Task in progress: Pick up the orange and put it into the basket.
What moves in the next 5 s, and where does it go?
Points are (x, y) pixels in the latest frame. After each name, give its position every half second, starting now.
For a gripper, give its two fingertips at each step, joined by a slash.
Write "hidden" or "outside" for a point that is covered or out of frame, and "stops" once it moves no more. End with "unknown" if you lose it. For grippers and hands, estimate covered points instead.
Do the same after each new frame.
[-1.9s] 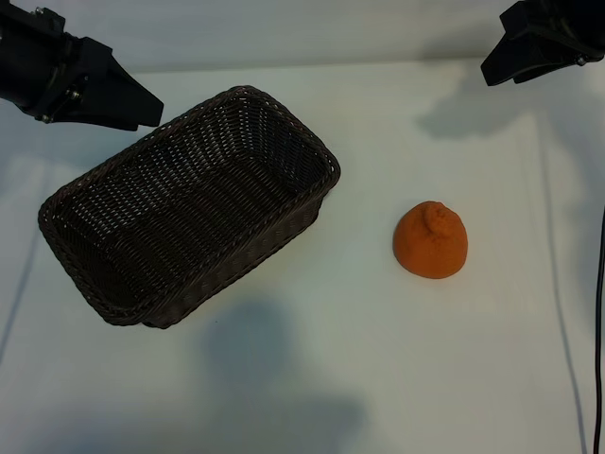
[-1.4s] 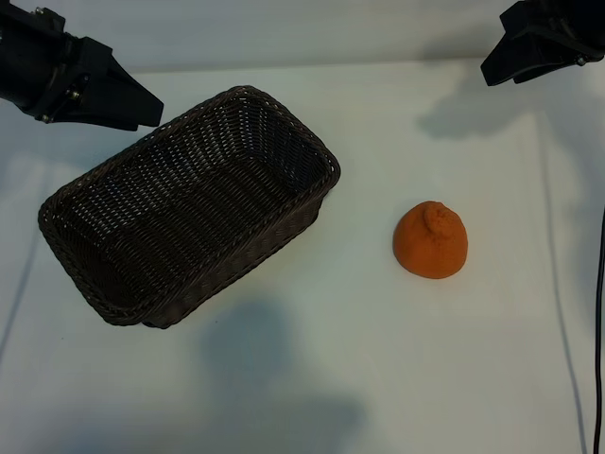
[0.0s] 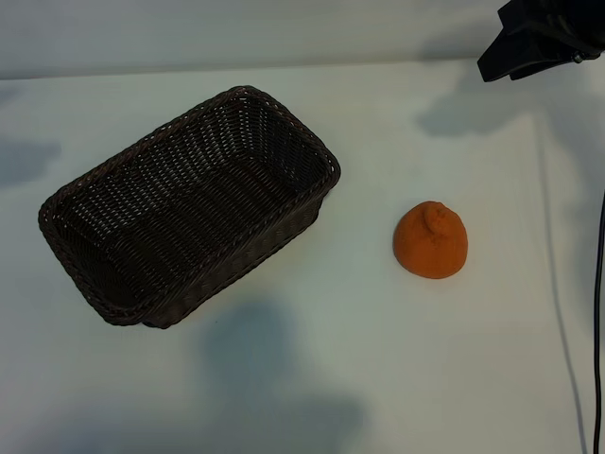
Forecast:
robot's left gripper: outside outside outside outside/(13, 223) outside/(25, 220) (30, 238)/(56, 216) (35, 239)/(60, 217) (52, 254)/(79, 233) (54, 256)/(81, 235) (83, 262)/(95, 253) (83, 266)/(95, 258)

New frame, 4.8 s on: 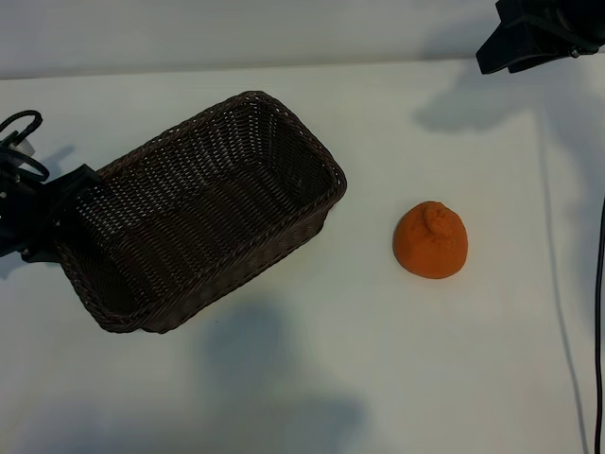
dark brown wicker basket: (199, 212) (194, 214) (177, 145) (169, 130) (183, 141) (219, 165) (232, 166) (247, 169) (256, 182) (262, 195) (266, 202)
robot's left gripper: (83, 263)/(95, 254) (71, 254)/(83, 246) (37, 157)/(50, 149) (35, 150)/(48, 145) (48, 145)/(59, 141) (108, 174)/(119, 170) (123, 179)/(134, 176) (138, 161)/(149, 158) (163, 185)/(174, 183) (163, 184)/(174, 183) (170, 191)/(181, 189)

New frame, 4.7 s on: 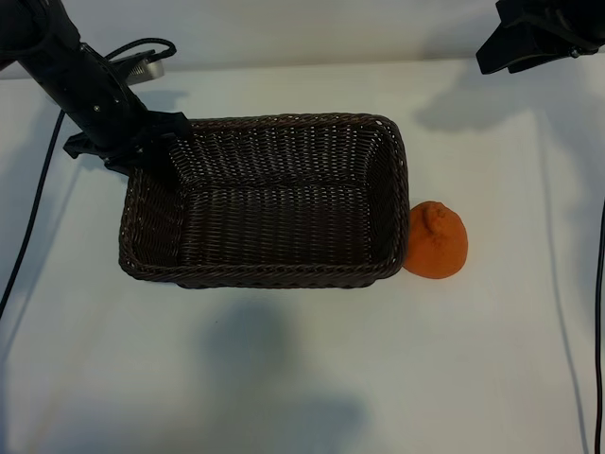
robot's left gripper: (166, 187)/(177, 185) (170, 191)/(181, 189) (167, 192)/(178, 191) (166, 191)/(177, 189) (153, 177)/(183, 173) (151, 173)/(182, 170) (103, 110)/(138, 104) (87, 120)/(123, 113) (115, 142)/(148, 133) (121, 139)/(153, 131) (123, 138)/(154, 131)
robot's right gripper: (483, 64)/(507, 64) (483, 64)/(507, 64) (483, 64)/(507, 64) (483, 64)/(507, 63) (483, 64)/(507, 63) (483, 64)/(507, 63) (483, 64)/(507, 63) (483, 63)/(507, 63) (483, 63)/(507, 63) (482, 59)/(506, 58) (510, 85)/(546, 78)

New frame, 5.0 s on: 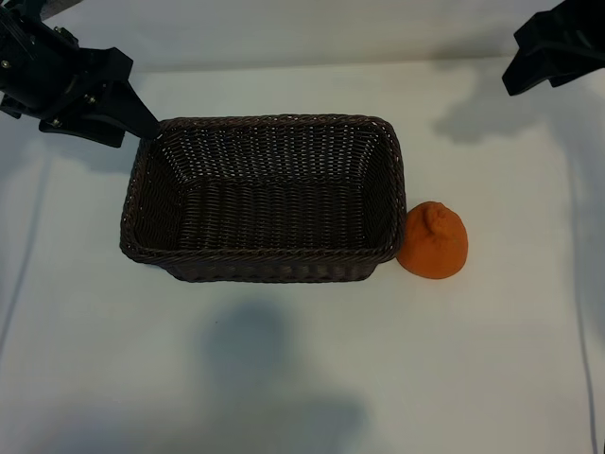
orange with knobby top: (430, 240) (430, 240) (430, 240) (430, 240) (430, 240) (430, 240) (430, 240) (430, 240) (431, 240) (432, 240) (461, 208)
robot's right gripper: (512, 87)/(549, 80) (517, 98)/(554, 91) (515, 104)/(550, 98) (504, 173)/(537, 169) (477, 203)/(509, 196) (471, 194)/(503, 187) (444, 224)/(475, 216) (434, 232)/(464, 224) (434, 236)/(448, 233) (442, 240)/(447, 238) (473, 205)/(478, 204)

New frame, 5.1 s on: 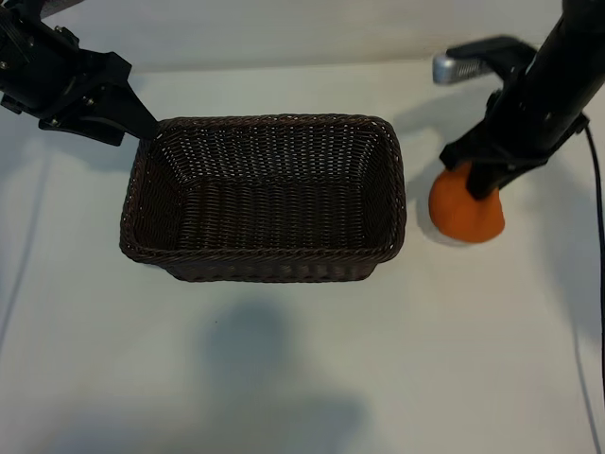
orange with knobby top: (466, 202) (462, 142) (414, 145) (350, 153) (315, 172) (301, 196) (292, 215) (299, 217) stops
robot's right gripper: (475, 194)/(480, 192) (475, 130)/(480, 128) (436, 130)/(441, 129) (357, 142)/(362, 141) (295, 172)/(300, 171) (290, 197)/(295, 196) (287, 205)/(297, 201) (270, 209)/(303, 198) (271, 202)/(302, 191) (276, 170)/(308, 155) (288, 170)/(318, 153)

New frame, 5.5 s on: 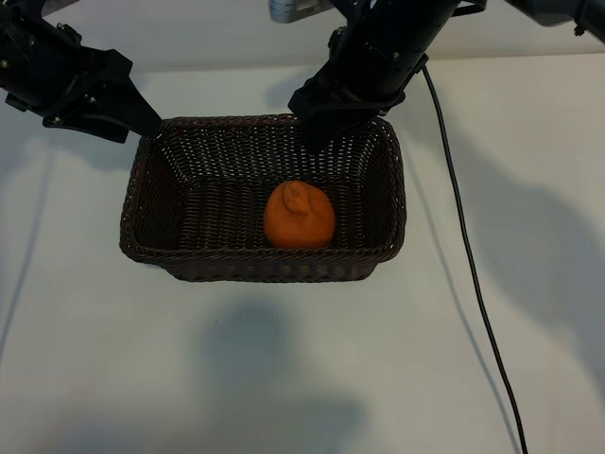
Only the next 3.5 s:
robot's left gripper: (128, 134)/(158, 129) (128, 134)/(158, 129) (128, 134)/(158, 129) (128, 134)/(158, 129) (128, 134)/(158, 129) (128, 134)/(158, 129) (128, 135)/(158, 128) (155, 116)/(182, 105)
robot's right gripper: (309, 146)/(338, 133) (373, 81)/(403, 70) (432, 136)/(460, 125) (444, 118)/(471, 106) (462, 108)/(488, 96) (469, 107)/(491, 98) stops

